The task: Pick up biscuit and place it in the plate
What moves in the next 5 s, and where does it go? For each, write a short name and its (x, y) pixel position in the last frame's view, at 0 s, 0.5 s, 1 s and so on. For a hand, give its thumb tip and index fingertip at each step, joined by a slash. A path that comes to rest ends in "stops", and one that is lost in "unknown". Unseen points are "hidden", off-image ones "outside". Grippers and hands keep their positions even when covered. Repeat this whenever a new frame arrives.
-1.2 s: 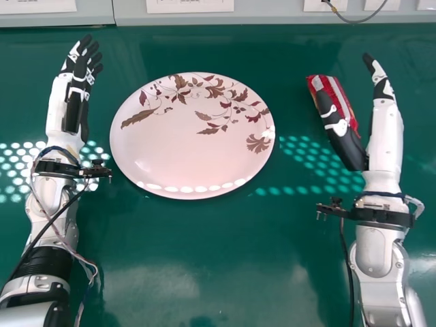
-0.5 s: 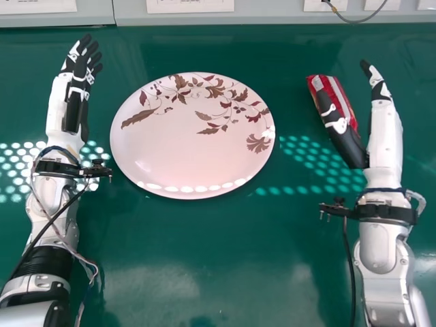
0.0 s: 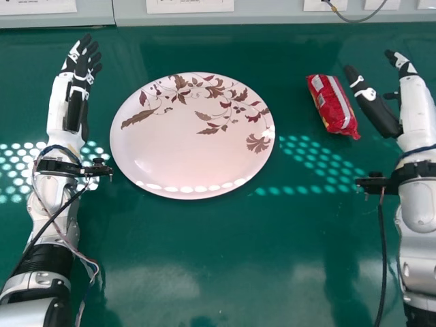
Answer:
red biscuit packet: (332, 105) (332, 105) (332, 105) (331, 105) (329, 105) (330, 103) (333, 94) (334, 82) (324, 65) (272, 42) (225, 47)
left robot hand: (83, 57)/(89, 35) (84, 56)/(90, 34) (86, 55)/(91, 33) (86, 54)/(92, 32) (87, 54)/(93, 32) (82, 50)/(87, 27) (81, 47)/(85, 25) (80, 45)/(84, 24) stops
right robot hand: (347, 67)/(387, 52) (343, 77)/(378, 72) (320, 95)/(353, 89) (313, 97)/(346, 89) (306, 99)/(339, 89) (309, 108)/(344, 93) (321, 103)/(352, 91) (326, 94)/(356, 81) (315, 78)/(346, 64) (266, 58)/(297, 40) (222, 64)/(250, 44)

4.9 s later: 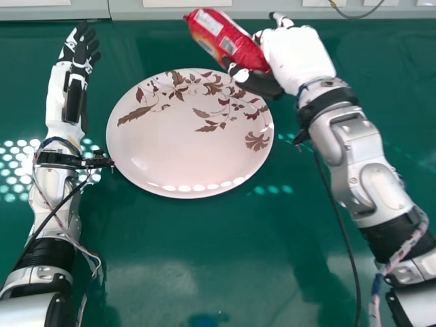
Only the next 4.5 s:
red biscuit packet: (229, 43) (209, 65) (204, 82) (188, 74) (186, 96) (188, 107) (191, 114) (194, 122) stops
left robot hand: (82, 44)/(84, 22) (80, 41)/(84, 18) (80, 40)/(83, 17) (84, 39)/(87, 16) (88, 39)/(91, 17) (89, 39)/(93, 17) (89, 38)/(94, 17) (90, 38)/(96, 16) (101, 41)/(105, 16) (110, 44)/(111, 16)
right robot hand: (225, 60)/(254, 40) (208, 78)/(234, 59) (205, 95)/(225, 76) (189, 88)/(211, 64) (185, 109)/(207, 84) (192, 105)/(216, 73) (201, 93)/(228, 54) (209, 82)/(240, 34) (302, 56)/(307, 34) (370, 37)/(356, 37)

